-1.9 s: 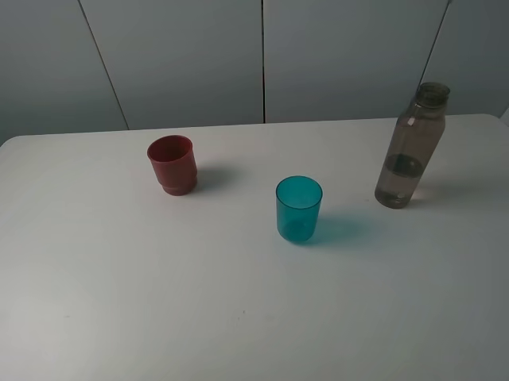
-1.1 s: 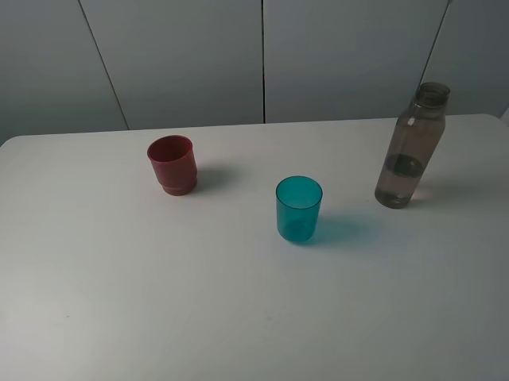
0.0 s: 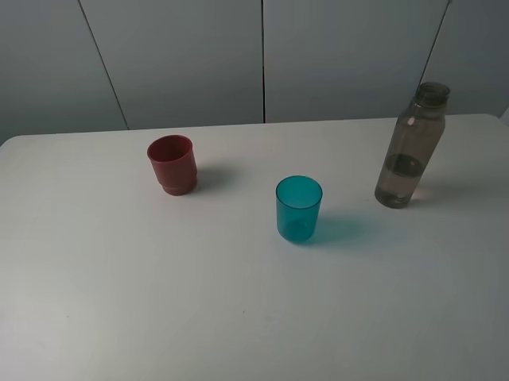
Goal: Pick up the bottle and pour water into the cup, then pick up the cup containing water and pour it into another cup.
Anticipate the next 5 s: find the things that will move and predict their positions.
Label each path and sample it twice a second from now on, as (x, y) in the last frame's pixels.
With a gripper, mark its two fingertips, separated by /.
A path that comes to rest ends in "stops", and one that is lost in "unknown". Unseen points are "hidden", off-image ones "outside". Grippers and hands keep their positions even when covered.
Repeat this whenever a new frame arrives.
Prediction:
black robot gripper: outside outside (455, 143)/(465, 130) (408, 181)/(428, 170) (389, 190)/(420, 181) (383, 182)/(419, 176) (381, 170)/(420, 164) (375, 165)/(417, 159) (375, 161)/(417, 156) (378, 155)/(418, 150) (381, 152)/(418, 148)

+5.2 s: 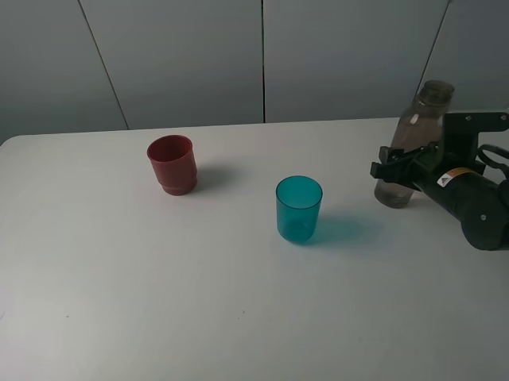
smoky transparent bottle: (413, 145) (400, 117) (383, 109) (365, 130) (363, 139) (368, 138) (372, 137) (374, 134) (375, 128) (377, 122) (379, 113)
black robot gripper: (382, 152)/(418, 148) (368, 130)/(411, 121) (356, 128)/(397, 108) (352, 153)/(381, 120) (360, 163)/(374, 122) (369, 161)/(370, 115) (377, 158)/(366, 110) (382, 153)/(365, 107) (384, 148)/(366, 101) (387, 141)/(366, 96) (388, 133)/(367, 88)

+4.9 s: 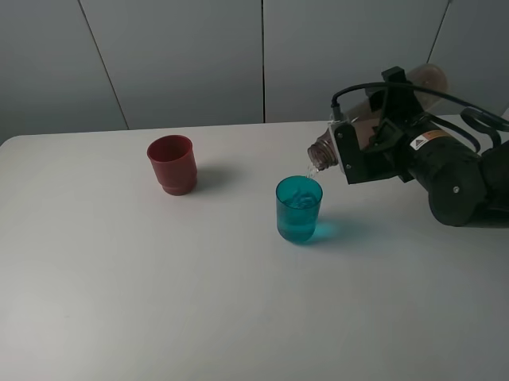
smoky transparent bottle: (379, 115) (379, 107) (369, 97) (367, 97) (361, 105) (357, 111) (378, 97) (364, 104) (363, 110) (362, 116) (362, 117)
black robot gripper: (388, 135)/(367, 90) (388, 127)/(365, 82) (379, 117)/(354, 71) (377, 117)/(351, 71) (365, 126)/(354, 77) (346, 138)/(370, 97) (348, 113)/(392, 98) (337, 116)/(378, 108) (333, 123)/(377, 114) (330, 130)/(376, 119) (333, 162)/(378, 144)

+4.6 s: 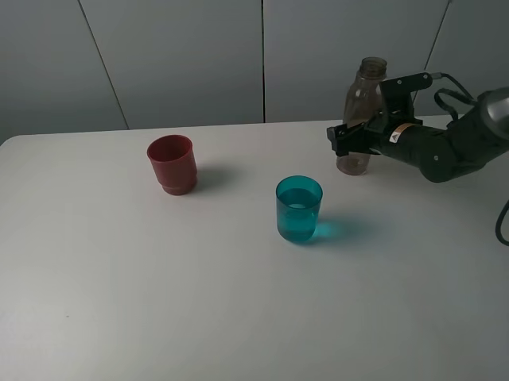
black robot gripper: (329, 132)/(375, 121) (334, 170)/(379, 150) (339, 208)/(382, 179) (339, 239)/(380, 202) (323, 242)/(357, 201) (306, 245)/(335, 199) (300, 241)/(326, 195) (295, 235)/(321, 189) (291, 231)/(317, 185) (287, 231)/(313, 185) (283, 230)/(309, 184)

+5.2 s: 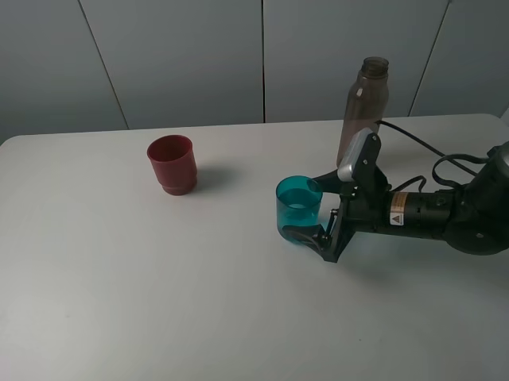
teal transparent cup: (299, 209) (299, 209) (299, 209) (299, 209) (299, 209) (299, 209) (299, 210) (299, 188) (283, 143) (250, 101) (225, 72)
black robot gripper: (282, 229)/(307, 183) (279, 229)/(303, 181) (273, 220)/(299, 176) (273, 220)/(300, 179) (267, 219)/(296, 180) (266, 218)/(296, 182) (268, 218)/(295, 186) (269, 197)/(294, 167) (251, 150)/(280, 122) (217, 102)/(252, 79) (193, 70)/(228, 52)

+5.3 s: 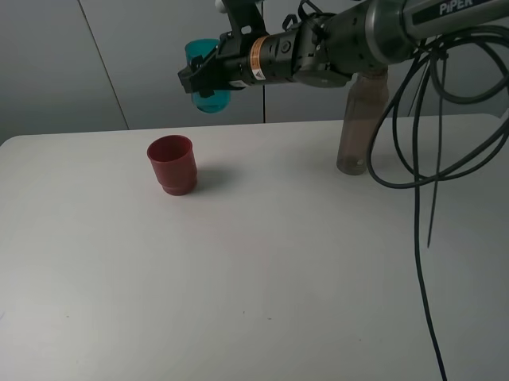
teal transparent cup: (208, 75) (189, 79) (195, 92) (196, 96) (192, 98) (186, 97) (184, 97) stops
black robot gripper: (178, 75)/(213, 56) (161, 81)/(195, 62) (169, 98)/(200, 76) (176, 107)/(199, 79) (176, 113)/(193, 77) (179, 122)/(182, 68) (183, 124)/(176, 67) (188, 124)/(172, 68) (191, 123)/(169, 69) (193, 121)/(166, 70) (197, 119)/(162, 73)

